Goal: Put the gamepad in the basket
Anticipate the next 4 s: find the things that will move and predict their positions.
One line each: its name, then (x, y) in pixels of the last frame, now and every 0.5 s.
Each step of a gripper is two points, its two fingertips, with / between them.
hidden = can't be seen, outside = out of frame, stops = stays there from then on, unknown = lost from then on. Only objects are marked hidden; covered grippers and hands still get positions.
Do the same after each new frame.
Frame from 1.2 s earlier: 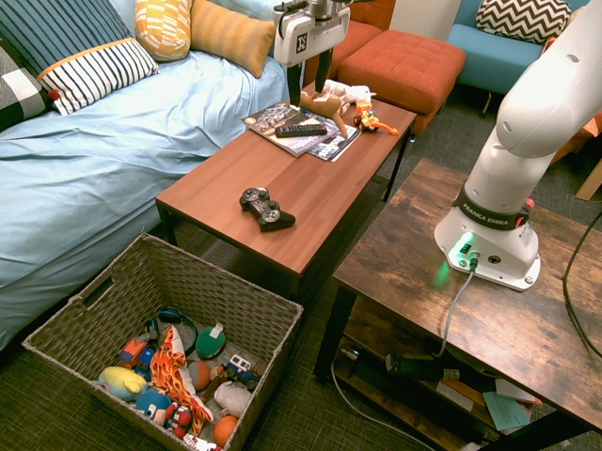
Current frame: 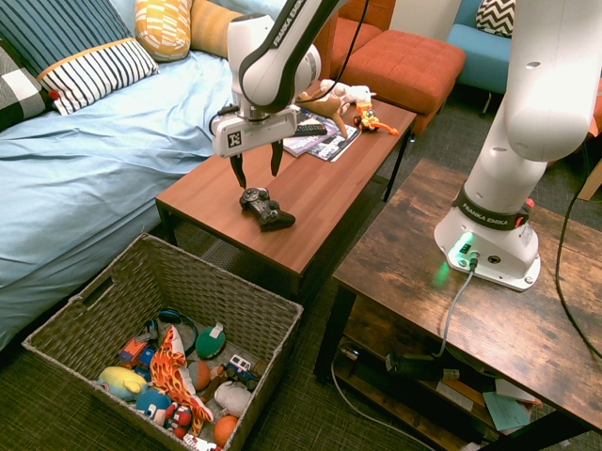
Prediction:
black gamepad: (266, 210) (266, 210) (266, 210) (265, 208) (251, 193) (208, 198) (187, 240) (176, 309) (173, 338)
robot gripper: (244, 187)/(275, 176) (245, 209)/(274, 195) (245, 217)/(272, 202) (247, 213)/(270, 200) (235, 199)/(255, 185) (191, 209)/(211, 190) (170, 252)/(189, 233) (161, 320)/(179, 301) (157, 348)/(176, 329)

